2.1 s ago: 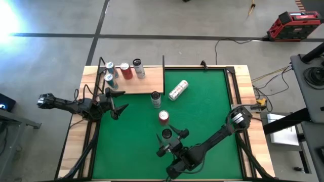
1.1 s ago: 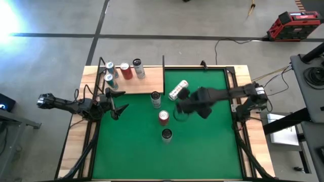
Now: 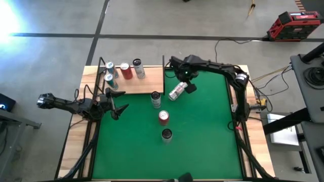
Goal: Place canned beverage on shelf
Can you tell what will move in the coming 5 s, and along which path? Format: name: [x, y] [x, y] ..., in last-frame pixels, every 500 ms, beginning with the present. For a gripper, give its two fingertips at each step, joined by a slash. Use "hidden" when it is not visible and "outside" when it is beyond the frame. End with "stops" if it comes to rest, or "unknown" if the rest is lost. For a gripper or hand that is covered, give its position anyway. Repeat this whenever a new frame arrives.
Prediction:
white can with black lid: [178, 90] [178, 90] [178, 90] [178, 90] [182, 87] hidden [191, 86] [191, 90] [190, 92] stops
robot's right gripper: [176, 79]/[182, 89] [177, 77]/[182, 87] [176, 82]/[182, 90] [176, 82]/[181, 89] [181, 80]/[186, 85] [191, 70]/[197, 75] [188, 77]/[196, 80] [187, 84]/[195, 86] [186, 86]/[194, 88] stops

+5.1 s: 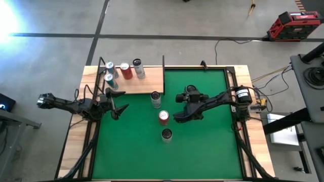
robot's right gripper: [185, 88]/[193, 89] [182, 88]/[194, 89] [195, 94]/[207, 98] [204, 115]/[210, 114] [208, 124]/[208, 120] [201, 140]/[205, 137] [193, 164]/[192, 150] [196, 167]/[183, 153] [202, 145]/[193, 130] [212, 135]/[204, 121] [213, 127]/[208, 113]

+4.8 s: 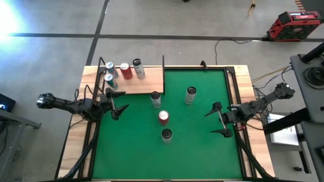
robot's left gripper: [126, 93]/[129, 105] [126, 93]/[129, 104] [126, 93]/[129, 105] [126, 93]/[129, 105] [126, 93]/[129, 105] [127, 94]/[129, 104] [128, 94]/[133, 102] [136, 105]/[147, 110] [147, 114]/[159, 118] [156, 116]/[169, 118] [158, 116]/[172, 117]
robot's right gripper: [213, 131]/[207, 117] [212, 122]/[208, 108] stops

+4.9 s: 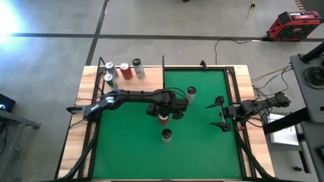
red soda can: [164, 118] [164, 118] [159, 116] [155, 115] [151, 113] [139, 100] [126, 86] [125, 84] stops
robot's left gripper: [158, 116]/[172, 118] [157, 116]/[171, 117] [158, 118]/[170, 119] [155, 119]/[165, 121] [147, 114]/[157, 115] [128, 102]/[138, 102] [122, 88]/[131, 87] [121, 84]/[130, 83] [120, 83]/[129, 82] [120, 84]/[129, 82] [119, 83]/[131, 81]

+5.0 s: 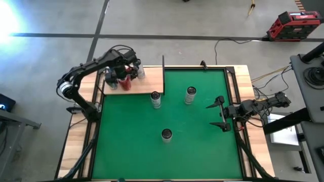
silver and teal can with black lid: [156, 100] [156, 100] [156, 100] [156, 100] [156, 100] [156, 100] [153, 98] [145, 91] [137, 83] stops
robot's left gripper: [119, 83]/[131, 81] [120, 89]/[133, 87] [133, 102]/[147, 102] [147, 100]/[160, 103] [150, 95]/[162, 98] [151, 97]/[160, 99] [149, 96]/[157, 98] [141, 88]/[149, 90] [133, 82]/[141, 83] [134, 79]/[142, 80] [133, 79]/[141, 79]

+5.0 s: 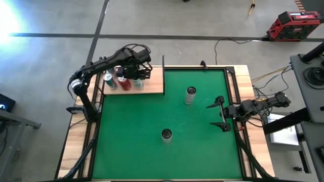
robot's left gripper: [133, 79]/[141, 79] [132, 79]/[142, 80] [133, 88]/[145, 89] [140, 112]/[152, 116] [150, 125]/[159, 135] [159, 132]/[163, 146] [164, 129]/[166, 144] [167, 126]/[171, 140] [164, 125]/[168, 136] [160, 117]/[163, 125] [152, 93]/[156, 101]

